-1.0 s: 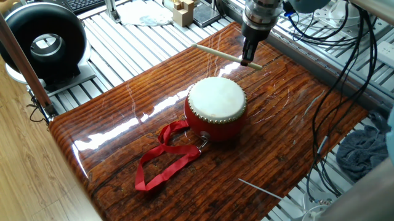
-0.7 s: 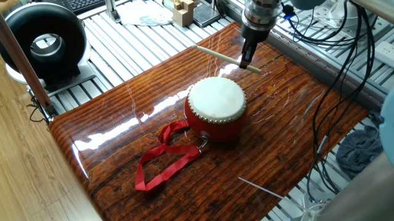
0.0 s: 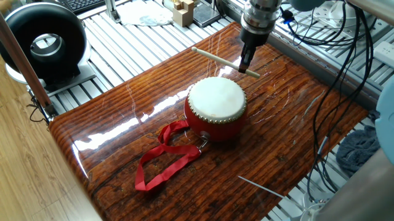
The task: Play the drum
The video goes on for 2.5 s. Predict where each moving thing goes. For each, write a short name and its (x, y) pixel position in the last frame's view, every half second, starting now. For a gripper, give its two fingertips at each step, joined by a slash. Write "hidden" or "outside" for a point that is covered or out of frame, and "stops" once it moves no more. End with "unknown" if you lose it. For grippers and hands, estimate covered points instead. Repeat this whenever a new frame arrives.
wooden drumstick: (226, 63) (231, 60) (234, 63) (235, 73) (235, 80) (235, 80)
gripper: (242, 70)/(242, 70) (247, 67)/(247, 66) (249, 68)/(249, 68) (250, 84)/(252, 79) (247, 88)/(250, 79) (247, 80)/(248, 80)

